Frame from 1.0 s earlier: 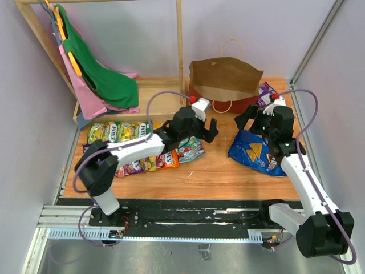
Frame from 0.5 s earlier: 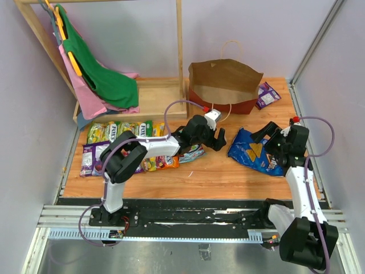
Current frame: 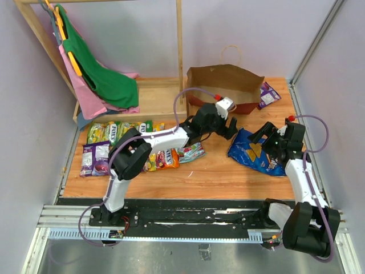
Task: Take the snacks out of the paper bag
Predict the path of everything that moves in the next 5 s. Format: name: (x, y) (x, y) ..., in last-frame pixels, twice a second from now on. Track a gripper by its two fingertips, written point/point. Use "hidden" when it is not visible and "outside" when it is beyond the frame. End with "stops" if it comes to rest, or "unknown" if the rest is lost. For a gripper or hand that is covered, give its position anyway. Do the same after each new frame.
red paper bag: (224, 89) (223, 80) stops
blue Doritos bag: (258, 154) (258, 154) (258, 154) (258, 154) (258, 154) (258, 154) (258, 153) (256, 152) (240, 148) (229, 141) (229, 139)
robot's left gripper: (225, 121)/(238, 131) (221, 84)/(236, 93) (216, 85)/(232, 96) (216, 89)/(232, 100) (201, 109)/(216, 119) (206, 141)/(216, 146) (224, 146)/(232, 150) (227, 147)/(233, 150) (228, 148)/(228, 148) (201, 137)/(201, 137) (200, 136)/(200, 136)
robot's right gripper: (249, 137)/(262, 147) (247, 135)/(260, 144) (246, 134)/(260, 143) (242, 134)/(256, 143) (243, 139)/(258, 146) (242, 146)/(257, 154) (242, 147)/(257, 154) (242, 147)/(258, 155) (244, 146)/(260, 154) (248, 145)/(265, 154) (254, 151)/(262, 158)

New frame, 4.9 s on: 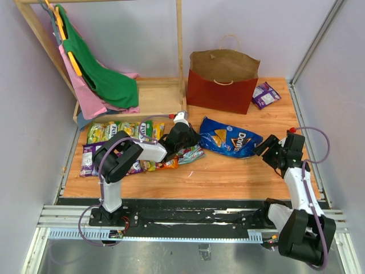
blue Doritos bag: (229, 139) (229, 139) (230, 138) (230, 138) (231, 138) (240, 135) stops
robot's left gripper: (200, 136)/(200, 136) (200, 135)/(200, 135) (200, 135)/(200, 135) (199, 133)/(199, 133) (203, 134)/(203, 134) (223, 138)/(223, 138) (211, 142)/(211, 142) (210, 143)/(210, 143) (210, 142)/(221, 142) (204, 112)/(220, 117) (140, 102)/(158, 102)
robot's right gripper: (254, 150)/(263, 158) (255, 150)/(258, 153) (258, 145)/(258, 145) (267, 135)/(267, 135) (275, 137)/(276, 138) (245, 133)/(247, 135) (256, 127)/(256, 127) (264, 133)/(264, 134) (264, 109)/(269, 119) (245, 101)/(256, 111) (246, 112)/(263, 120)

